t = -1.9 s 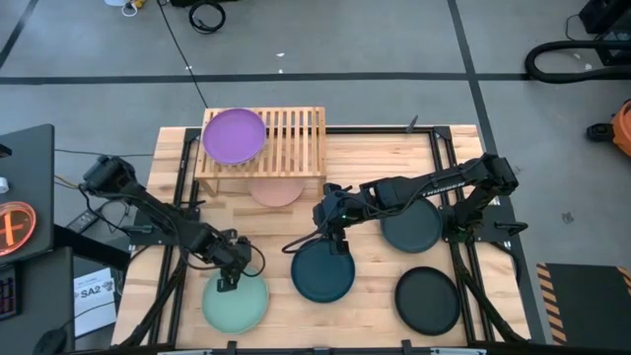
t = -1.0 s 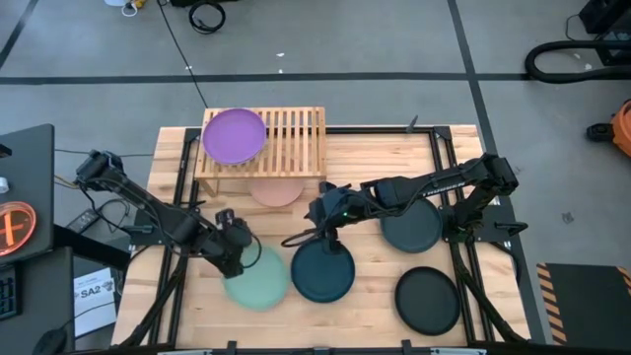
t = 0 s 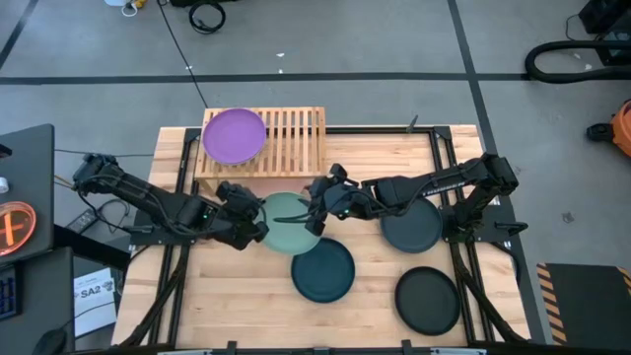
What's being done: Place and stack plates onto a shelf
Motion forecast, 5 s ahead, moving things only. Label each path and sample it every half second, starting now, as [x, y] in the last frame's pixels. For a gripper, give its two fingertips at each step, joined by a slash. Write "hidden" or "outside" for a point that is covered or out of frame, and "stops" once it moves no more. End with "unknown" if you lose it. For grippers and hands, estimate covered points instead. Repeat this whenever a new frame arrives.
mint green plate: [289, 223] [293, 222] [296, 220] [297, 220] [299, 215] [306, 207] [307, 181] [305, 145] [301, 131] [296, 132] [296, 132]
robot's left gripper: [264, 201]/[264, 201] [267, 199]/[267, 199] [268, 199]/[268, 200] [268, 200]/[269, 201] [267, 203]/[271, 207] [268, 212]/[271, 217] [267, 230]/[269, 235] stops
robot's right gripper: [299, 199]/[305, 188] [301, 194]/[305, 186] [303, 189]/[303, 188] [303, 189]/[303, 189] [308, 182]/[308, 182] [309, 176]/[309, 175] [322, 144]/[322, 144] [329, 111]/[329, 111] [321, 112]/[321, 112] [316, 113]/[317, 112] [315, 112]/[317, 112]

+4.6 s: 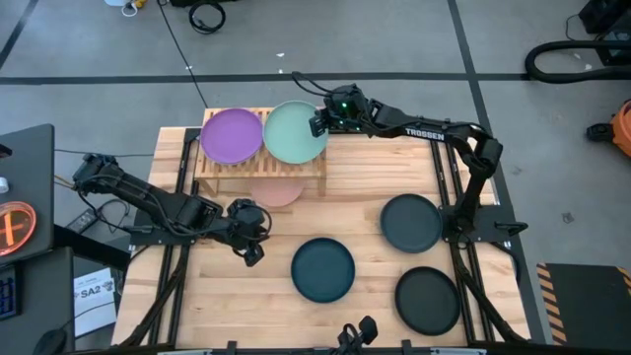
robot's right gripper: [316, 113]/[317, 112] [315, 112]/[317, 111] [315, 111]/[321, 108] [314, 112]/[323, 107] [318, 118]/[323, 112] [337, 175]/[337, 165] [356, 228]/[355, 217] [378, 264]/[381, 253] [384, 305]/[392, 296] [391, 313]/[400, 305] [393, 313]/[402, 305]

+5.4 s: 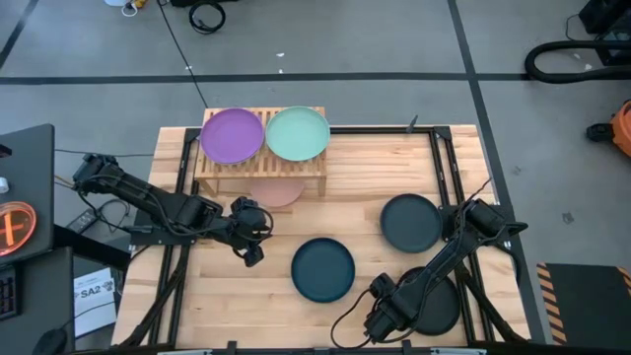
black plate: [427, 301] [428, 301] [432, 298] [431, 289] [416, 285] [402, 280] [383, 270] [346, 236] [325, 196] [314, 150] [301, 134]
robot's right gripper: [394, 310]/[403, 303] [394, 308]/[404, 301] [400, 305]/[406, 301] [404, 304]/[405, 303] [404, 305]/[405, 305] [392, 307]/[392, 306] [382, 298]/[382, 297] [354, 271]/[353, 270] [335, 229]/[335, 229] [328, 179]/[328, 178] [318, 157]/[317, 156]

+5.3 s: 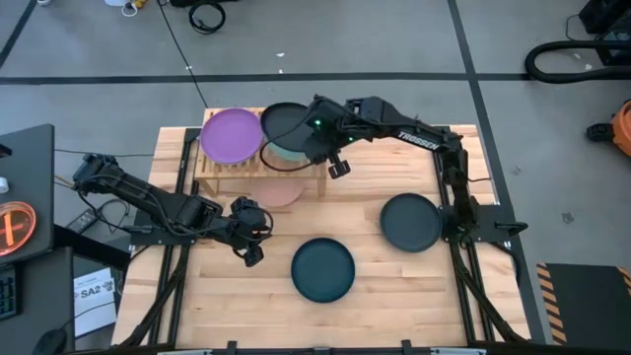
robot's right gripper: [312, 152]/[311, 151] [312, 151]/[312, 151] [312, 151]/[312, 149] [312, 151]/[312, 149] [311, 150]/[311, 148] [302, 141]/[301, 140] [309, 147]/[309, 145] [312, 149]/[311, 147] [313, 151]/[311, 144] [312, 135]/[311, 127] [315, 146]/[313, 138]

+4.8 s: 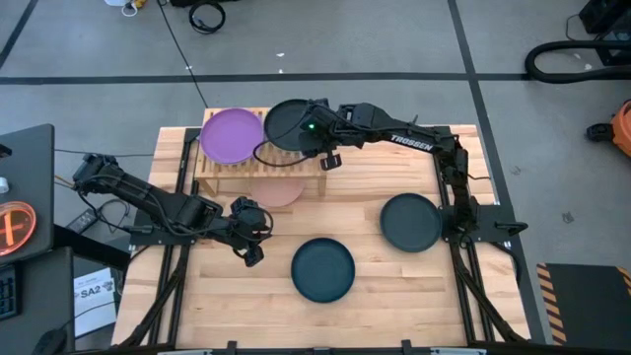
robot's right gripper: [313, 140]/[311, 132] [333, 155]/[332, 148] [359, 195]/[360, 187] [397, 228]/[398, 220] [418, 257]/[419, 250] [422, 257]/[422, 250] [422, 257]/[422, 250] [425, 254]/[425, 252] [416, 260]/[416, 260] [405, 258]/[405, 258] [403, 263]/[403, 263]

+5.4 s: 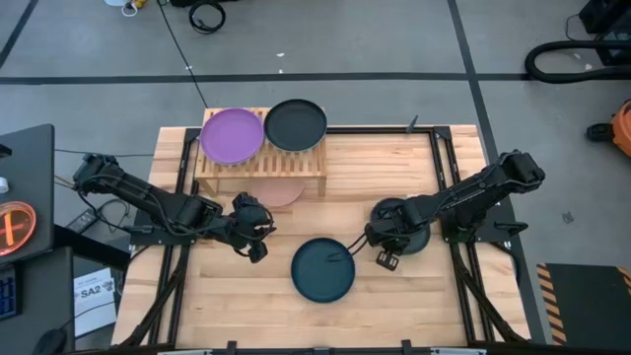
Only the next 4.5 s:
slate gray plate: [400, 226] [397, 233] [375, 228] [356, 228] [340, 233] [328, 236] [329, 235] [332, 236] [335, 237] [330, 239]
dark teal plate: [400, 227] [399, 234] [386, 228] [375, 225] stops
robot's left gripper: [274, 223]/[276, 229] [284, 223]/[286, 230] [288, 226]/[289, 232] [292, 226]/[293, 232] [295, 226]/[296, 232] [300, 225]/[301, 232] [303, 236]/[303, 243] [317, 239]/[317, 246] [323, 233]/[321, 247] [319, 237]/[315, 251]
robot's right gripper: [390, 253]/[390, 252] [379, 253]/[379, 252] [363, 246]/[363, 246] [353, 245]/[353, 244] [349, 252]/[349, 252] [351, 262]/[351, 261] [356, 257]/[356, 256] stops

